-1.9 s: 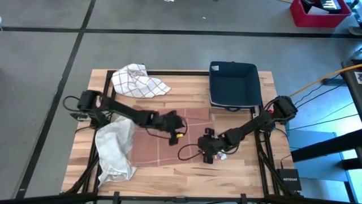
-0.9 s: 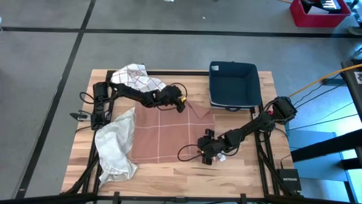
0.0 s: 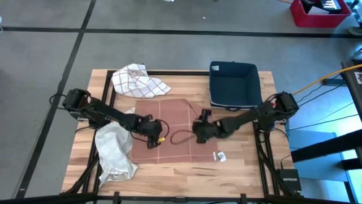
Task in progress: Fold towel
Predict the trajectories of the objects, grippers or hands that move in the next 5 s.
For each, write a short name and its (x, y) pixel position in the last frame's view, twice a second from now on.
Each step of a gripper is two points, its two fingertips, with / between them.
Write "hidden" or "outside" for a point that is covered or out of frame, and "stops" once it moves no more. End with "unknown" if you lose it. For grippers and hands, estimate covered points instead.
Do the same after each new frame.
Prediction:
pink checked towel: (174, 132) (175, 131) (176, 131) (175, 133) (175, 137) (175, 145) (175, 148) stops
robot's left gripper: (157, 131)/(158, 137) (160, 131)/(162, 137) (158, 133)/(160, 139) (159, 141)/(160, 147) (151, 157)/(152, 163) (147, 156)/(147, 163) (145, 116)/(147, 122) (140, 115)/(143, 119) (140, 114)/(142, 118) (142, 115)/(142, 116) (143, 115)/(143, 115)
robot's right gripper: (194, 125)/(195, 118) (204, 118)/(203, 112) (202, 101)/(202, 95) (201, 144)/(200, 136) (206, 160)/(205, 153) (209, 165)/(208, 156) (194, 122)/(194, 114) (197, 118)/(197, 111) (199, 119)/(199, 112) (206, 118)/(206, 111) (206, 119)/(206, 112)

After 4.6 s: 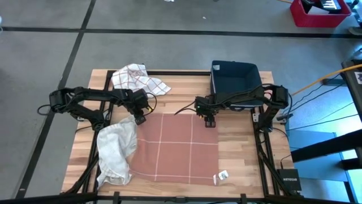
pink checked towel: (175, 148) (175, 148) (175, 148) (176, 147) (177, 145) (177, 146) (177, 147) (177, 150) (177, 154) (177, 157) (178, 157)
robot's left gripper: (143, 115)/(143, 116) (143, 115)/(143, 115) (143, 115)/(143, 115) (143, 115)/(143, 115) (143, 110)/(143, 110) (140, 116)/(140, 116) (137, 127)/(137, 127) (133, 173)/(133, 173) (125, 197)/(125, 197) (125, 187)/(125, 187) (118, 193)/(118, 193)
robot's right gripper: (206, 118)/(206, 112) (206, 118)/(206, 112) (205, 119)/(205, 113) (206, 116)/(206, 116) (203, 108)/(203, 108) (210, 114)/(210, 114) (215, 133)/(215, 133) (221, 173)/(221, 173) (225, 194)/(225, 194) (226, 184)/(226, 184) (228, 186)/(228, 186)

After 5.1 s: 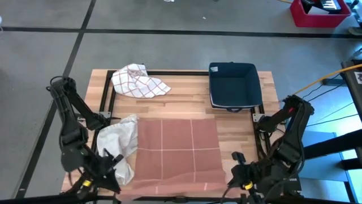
pink checked towel: (178, 158) (180, 155) (179, 152) (179, 149) (179, 149) stops
robot's left gripper: (121, 192)/(121, 192) (132, 160)/(132, 160) (134, 139)/(134, 139) (134, 129)/(134, 129) (137, 138)/(137, 138) (140, 128)/(140, 128) (140, 118)/(140, 118) (138, 115)/(139, 118) (146, 138)/(147, 144) (146, 153)/(147, 158) (184, 143)/(184, 148)
robot's right gripper: (228, 186)/(227, 186) (225, 155)/(225, 154) (220, 136)/(220, 136) (215, 133)/(215, 133) (215, 138)/(215, 138) (215, 126)/(215, 126) (216, 118)/(216, 118) (215, 118)/(216, 116) (210, 143)/(211, 135) (219, 177)/(219, 169) (216, 179)/(216, 171)

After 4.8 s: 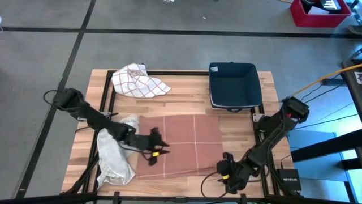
robot's left gripper: (171, 146)/(171, 151) (194, 138)/(195, 142) (190, 130)/(192, 133) (194, 139)/(195, 143) (179, 168)/(179, 173) (171, 168)/(172, 172) (164, 169)/(165, 174) (168, 177)/(168, 181) (156, 157)/(158, 161) (156, 152)/(158, 155) (156, 148)/(158, 150)
robot's right gripper: (218, 181)/(217, 172) (214, 176)/(215, 167) (219, 184)/(219, 176) (220, 182)/(221, 174) (213, 157)/(214, 149) (215, 144)/(216, 137) (218, 138)/(220, 131) (212, 159)/(212, 150) (203, 186)/(201, 178) (172, 182)/(171, 173) (172, 185)/(170, 177)

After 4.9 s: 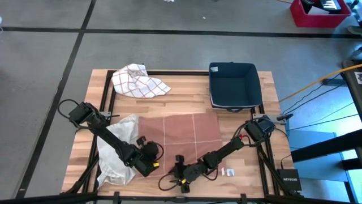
robot's left gripper: (156, 148)/(158, 151) (158, 154)/(159, 158) (150, 169)/(151, 173) (151, 154)/(153, 162) (147, 147)/(148, 156) (147, 143)/(147, 152) (145, 144)/(145, 152) (145, 144)/(145, 153) (146, 148)/(146, 150) (147, 149)/(147, 150) (149, 148)/(149, 154)
robot's right gripper: (171, 183)/(170, 175) (172, 185)/(171, 177) (210, 178)/(208, 169) (218, 154)/(217, 142) (215, 149)/(215, 139) (213, 151)/(213, 140) (214, 151)/(213, 141) (216, 149)/(215, 139) (217, 144)/(217, 142) stops

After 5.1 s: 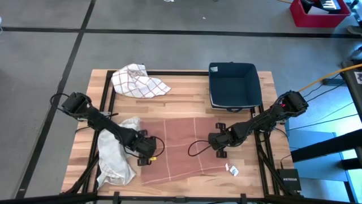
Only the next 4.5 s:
pink checked towel: (182, 150) (182, 149) (182, 148) (181, 148) (182, 147) (185, 151) (188, 156) (191, 163) (191, 159) (191, 183)
plain white cloth: (118, 151) (117, 151) (117, 151) (118, 151) (125, 153) (131, 155) (135, 158) (139, 162) (138, 162) (137, 165)
robot's left gripper: (149, 147)/(149, 153) (147, 143)/(147, 150) (146, 143)/(147, 150) (146, 146)/(146, 147) (148, 141)/(148, 142) (145, 140)/(145, 140) (145, 137)/(145, 137) (150, 157)/(150, 157) (149, 157)/(149, 157) (151, 167)/(151, 167)
robot's right gripper: (215, 142)/(215, 142) (215, 142)/(215, 142) (215, 142)/(215, 142) (215, 142)/(215, 141) (218, 138)/(218, 138) (221, 135)/(221, 135) (224, 133)/(224, 133) (236, 159)/(236, 159) (232, 155)/(232, 155) (233, 170)/(233, 170)

